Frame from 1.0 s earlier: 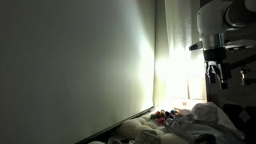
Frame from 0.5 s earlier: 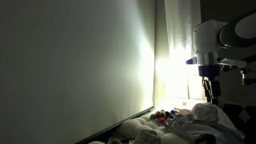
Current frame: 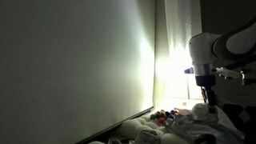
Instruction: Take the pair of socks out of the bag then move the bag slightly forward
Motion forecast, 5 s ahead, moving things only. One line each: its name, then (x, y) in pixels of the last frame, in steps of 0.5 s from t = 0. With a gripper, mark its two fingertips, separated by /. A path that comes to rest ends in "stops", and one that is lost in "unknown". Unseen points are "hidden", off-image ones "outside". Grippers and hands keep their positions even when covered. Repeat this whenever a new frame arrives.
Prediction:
white plastic bag: (204, 125) (203, 125) (202, 125) (198, 118) (192, 112) (185, 110) (176, 105) (174, 103) (174, 105) (172, 108) (171, 111)
gripper: (207, 104)/(212, 112) (206, 112)/(209, 117) (201, 107)/(201, 108) (192, 89)/(192, 89) (185, 78)/(185, 79) (177, 78)/(177, 78) (174, 76)/(173, 76) (176, 73)/(176, 74) (170, 78)/(169, 78) (164, 84)/(164, 84) (170, 102)/(170, 103)

